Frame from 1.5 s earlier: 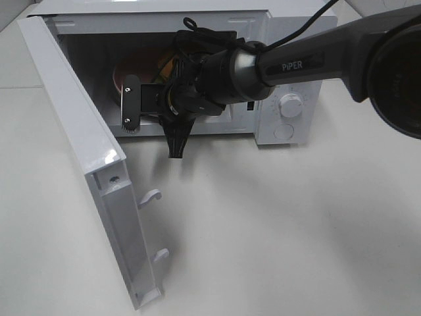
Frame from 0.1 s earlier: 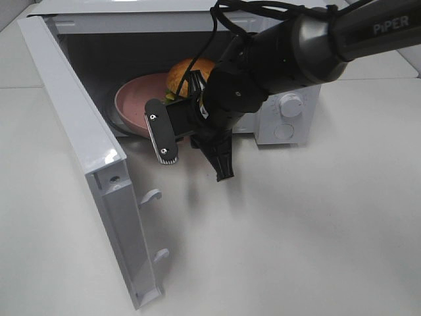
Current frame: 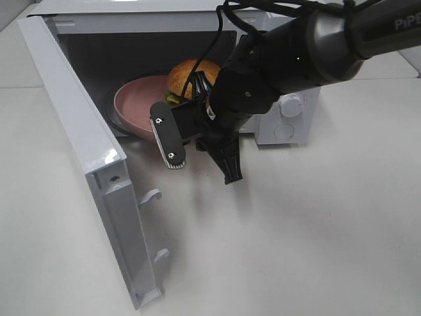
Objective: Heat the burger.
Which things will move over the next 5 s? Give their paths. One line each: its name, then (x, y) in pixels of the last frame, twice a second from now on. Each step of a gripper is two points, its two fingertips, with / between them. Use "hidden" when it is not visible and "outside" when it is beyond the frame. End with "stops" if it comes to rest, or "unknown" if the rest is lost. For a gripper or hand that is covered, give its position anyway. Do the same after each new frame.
pink plate: (168, 109) (200, 131) (232, 152) (293, 179) (350, 186) (386, 189) (389, 186) (391, 184) stops
burger: (195, 87) (229, 106) (263, 125) (329, 156) (387, 172) (420, 181) (417, 180) stops
right gripper: (191, 127)/(191, 140) (232, 150)/(231, 165) (272, 174)/(271, 190) (338, 201)/(334, 218) (391, 207)/(387, 224) (403, 199)/(403, 219) (365, 170)/(373, 194) (327, 140)/(344, 170) (374, 113)/(385, 129) (415, 97)/(420, 103) outside

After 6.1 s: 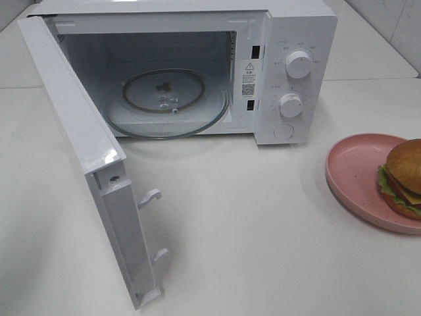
white microwave door: (90, 150) (119, 124) (149, 98) (154, 90) (154, 86) (153, 83) stops
left gripper: outside outside (131, 108)/(120, 92) (156, 104)/(145, 92) (186, 99)/(176, 92) (234, 96)/(225, 92) (268, 104)/(259, 99) (259, 107)/(259, 100) (227, 107)/(240, 98) (168, 130)/(195, 112) (122, 117)/(157, 93)

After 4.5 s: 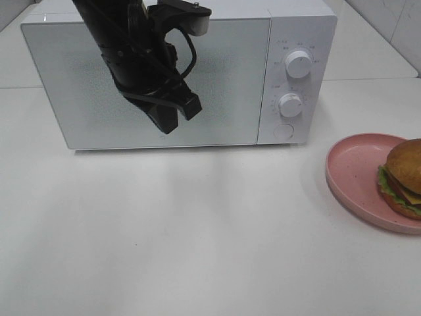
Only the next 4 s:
left gripper: (168, 130)/(195, 112) (122, 117)/(157, 93) outside outside outside outside outside outside outside

